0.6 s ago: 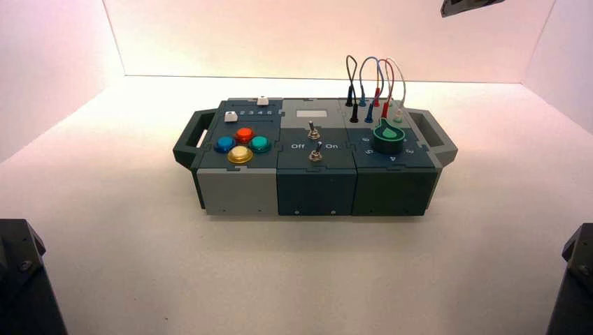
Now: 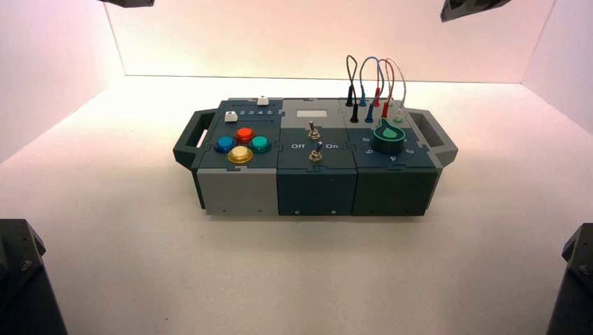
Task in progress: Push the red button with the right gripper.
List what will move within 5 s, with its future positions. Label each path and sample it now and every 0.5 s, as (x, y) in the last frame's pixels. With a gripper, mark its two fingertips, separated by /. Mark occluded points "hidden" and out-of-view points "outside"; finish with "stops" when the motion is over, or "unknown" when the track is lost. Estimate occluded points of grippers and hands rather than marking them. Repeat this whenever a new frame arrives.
robot's left gripper: outside (155, 4)/(155, 4) (160, 16)/(160, 16) (139, 26)/(139, 26) (115, 32)/(115, 32) (108, 32)/(108, 31) (99, 13)/(99, 13) stops
robot's right gripper: (449, 12)/(449, 12) (433, 10)/(433, 10) (383, 12)/(383, 12) (353, 37)/(353, 37) (309, 60)/(309, 60) (272, 81)/(272, 81) (254, 98)/(254, 98) (246, 110)/(246, 110) (246, 124)/(246, 124) (246, 127)/(246, 127) (246, 114)/(246, 114)

